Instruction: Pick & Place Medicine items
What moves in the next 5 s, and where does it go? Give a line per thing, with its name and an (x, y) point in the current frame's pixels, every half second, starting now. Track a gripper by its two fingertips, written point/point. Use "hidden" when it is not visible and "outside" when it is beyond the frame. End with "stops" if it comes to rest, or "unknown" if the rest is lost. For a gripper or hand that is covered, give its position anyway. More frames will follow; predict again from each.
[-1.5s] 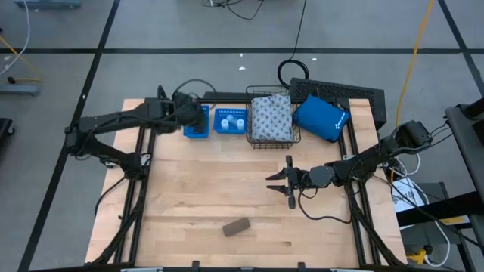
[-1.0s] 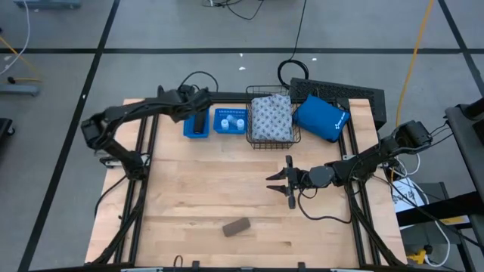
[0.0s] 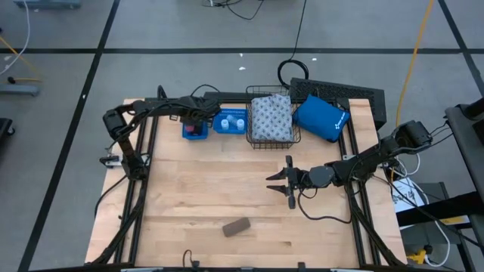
robot's left gripper: (187, 117)/(192, 118) (197, 119)/(202, 121) (196, 122)/(201, 123) (195, 122)/(202, 124) (193, 117)/(205, 121) (195, 122)/(206, 125) (197, 125)/(206, 127) (201, 119)/(210, 122) (214, 136)/(221, 143) (227, 205)/(226, 220) (235, 216)/(236, 229)

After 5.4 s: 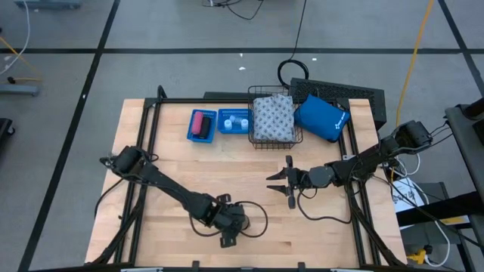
pink rolled bandage: (197, 123) (197, 123) (197, 123) (197, 123) hidden (197, 123) (197, 123) hidden (207, 134) stops
brown rolled bandage: (236, 227) (236, 227) (233, 202) (230, 178) hidden (199, 120) (202, 124) hidden (215, 131) stops
black rolled bandage: (205, 128) (205, 128) (205, 128) (205, 128) (205, 128) (205, 128) (205, 127) (207, 126) (215, 132) stops
blue plastic basket: (202, 126) (202, 126) (202, 126) (202, 126) (202, 126) (202, 126) (201, 126) (202, 125) (211, 132) stops
robot's left gripper: (237, 217)/(238, 229) (236, 219)/(238, 230) (239, 219)/(240, 224) (225, 165)/(227, 169) (192, 112)/(194, 113) (202, 118)/(204, 118) (206, 126)/(208, 126) (208, 125)/(213, 126) (215, 127)/(224, 127) (212, 124)/(221, 125) (207, 120)/(216, 124)

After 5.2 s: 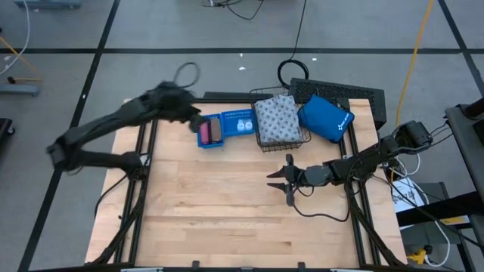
robot's left gripper: (203, 111)/(211, 119) (182, 127)/(187, 138) (193, 143)/(195, 156) (191, 141)/(194, 154) (192, 145)/(194, 159) stops
robot's right gripper: (266, 183)/(267, 177) (276, 176)/(276, 170) (287, 170)/(287, 164) (303, 171)/(302, 165) (306, 168)/(304, 161) (301, 172)/(300, 166) stops

